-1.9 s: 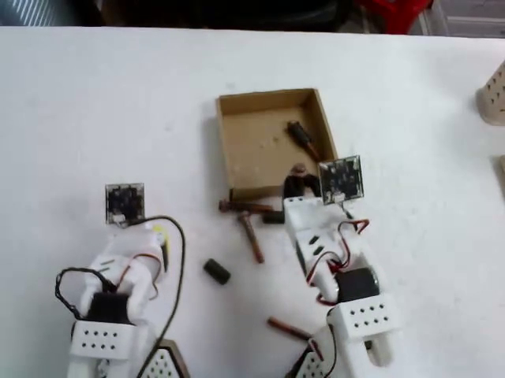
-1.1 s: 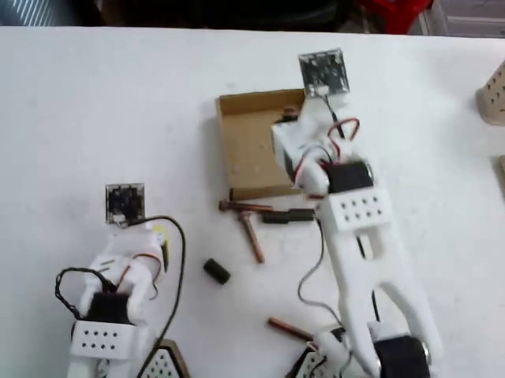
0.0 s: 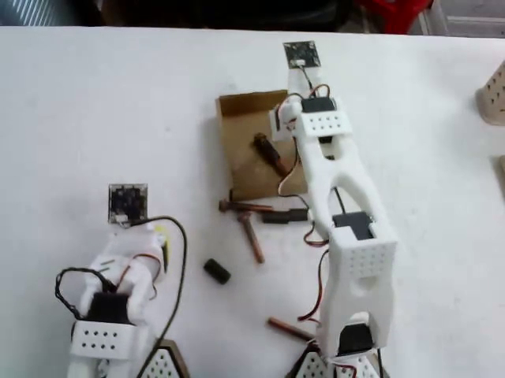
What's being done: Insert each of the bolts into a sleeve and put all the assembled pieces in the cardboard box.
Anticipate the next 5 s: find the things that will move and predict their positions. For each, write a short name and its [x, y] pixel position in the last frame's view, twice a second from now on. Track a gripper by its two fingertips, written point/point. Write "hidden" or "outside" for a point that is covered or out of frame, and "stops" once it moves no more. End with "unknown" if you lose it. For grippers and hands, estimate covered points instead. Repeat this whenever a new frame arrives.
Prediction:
copper-colored bolt: [294, 331] [294, 331] [294, 331] [294, 331] hidden hidden hidden hidden hidden [378, 235] [379, 236]
right gripper: [279, 134]/[303, 130] [294, 147]/[316, 143] [305, 212]/[322, 203] [300, 290]/[311, 274] [286, 334]/[292, 313] [287, 335]/[291, 324] [287, 321]/[290, 312] [318, 275]/[324, 267] [357, 257]/[363, 249] [397, 239]/[403, 231] [405, 240]/[422, 237]

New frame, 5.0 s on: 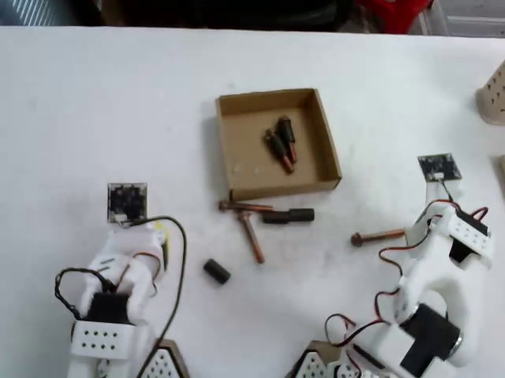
copper-colored bolt: [379, 236] [379, 236] hidden hidden hidden hidden hidden [395, 239] [394, 238] [392, 236] [386, 239]
right gripper: [405, 240]/[422, 237] [398, 247]/[413, 235] [388, 246]/[396, 232] [378, 244]/[380, 229] [376, 229]/[381, 220] [383, 225]/[391, 221] [392, 229]/[403, 229] [390, 230]/[406, 230] [388, 231]/[404, 231] [386, 228]/[399, 228] [380, 229]/[390, 228]

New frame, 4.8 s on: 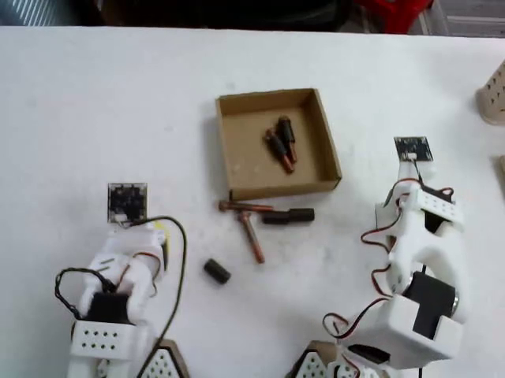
copper-colored bolt: [391, 235] [378, 243] [364, 251] [349, 257] [333, 256] [323, 256] hidden [323, 256] stops
left gripper: [146, 227]/[155, 225] [145, 228]/[155, 227] [145, 230]/[154, 228] [143, 230]/[153, 229] [137, 229]/[146, 227] [128, 230]/[137, 228] [114, 230]/[124, 227] [101, 224]/[110, 220] [95, 221]/[104, 217] stops
right gripper: [385, 226]/[395, 226] [372, 233]/[382, 232] [358, 240]/[368, 238] [343, 246]/[354, 244] [324, 249]/[338, 244] [300, 254]/[316, 247] [267, 268]/[282, 257] [233, 284]/[245, 269] [218, 283]/[231, 268] [217, 275]/[227, 264] [239, 268]/[249, 258]

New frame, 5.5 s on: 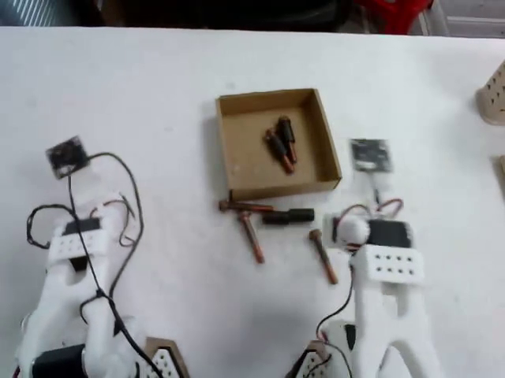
copper-colored bolt: [323, 256] [323, 256] [323, 256] [323, 256] [323, 256] [305, 254] [284, 252] [266, 248] [261, 238] [258, 232] [258, 233]
left gripper: [104, 217]/[114, 213] [170, 208]/[181, 206] [257, 226]/[276, 227] [299, 241]/[324, 244] [308, 245]/[328, 246] [296, 244]/[311, 245] [279, 241]/[291, 243] [264, 238]/[273, 239] [259, 229]/[267, 230] [256, 224]/[264, 225] [256, 224]/[265, 225]
right gripper: [349, 243]/[362, 243] [387, 243]/[399, 246] [395, 242]/[408, 246] [398, 242]/[411, 246] [398, 242]/[411, 246] [397, 240]/[410, 244] [395, 238]/[408, 242] [395, 231]/[408, 235] [404, 200]/[418, 205] [413, 180]/[428, 185] [416, 174]/[432, 180]

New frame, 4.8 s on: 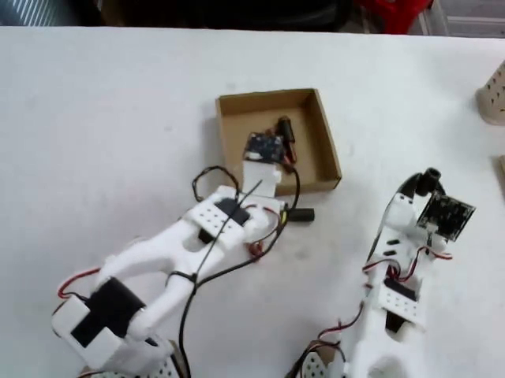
copper-colored bolt: [258, 232] [258, 233] [259, 233] [259, 234] [258, 234] [241, 206] [184, 174] [135, 166] [133, 160] [154, 157] [177, 160]
black sleeve: [428, 181] [418, 172] [409, 162] [399, 153] [393, 153] [357, 154] [283, 167] [218, 194] [197, 205] hidden hidden
left gripper: [256, 224]/[264, 225] [256, 224]/[265, 225] [257, 224]/[265, 225] [257, 224]/[266, 225] [257, 224]/[266, 225] [239, 195]/[248, 197] [180, 166]/[189, 165] [129, 161]/[138, 159] [127, 156]/[137, 154] [149, 154]/[158, 152] [171, 156]/[182, 156]
right gripper: [420, 177]/[436, 183] [410, 168]/[427, 174] [401, 159]/[418, 164] [391, 150]/[409, 154] [385, 150]/[403, 154] [349, 152]/[366, 154] [275, 168]/[292, 164] [211, 198]/[226, 190] [190, 209]/[205, 200] stops

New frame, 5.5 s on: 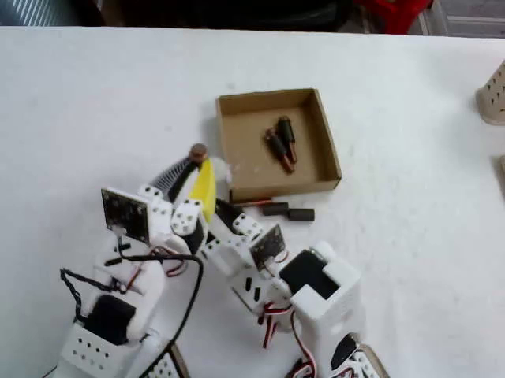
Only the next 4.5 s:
copper-colored bolt: [200, 163] [192, 163] [184, 163] [184, 164] [186, 164] [188, 166] [189, 170] [191, 174] [194, 181] [197, 187]
left gripper: [194, 159]/[205, 161] [186, 159]/[196, 160] [177, 160]/[187, 160] [177, 160]/[188, 160] [180, 160]/[191, 160] [182, 162]/[193, 162] [183, 166]/[194, 166] [185, 171]/[196, 171] [189, 178]/[199, 178] [192, 185]/[203, 185]
right gripper: [191, 208]/[206, 198] [191, 208]/[206, 199] [192, 209]/[206, 199] [192, 209]/[206, 199] [192, 209]/[207, 199] [192, 208]/[207, 199] [193, 208]/[208, 198] [194, 209]/[210, 198] [195, 213]/[215, 198] [196, 217]/[219, 198]

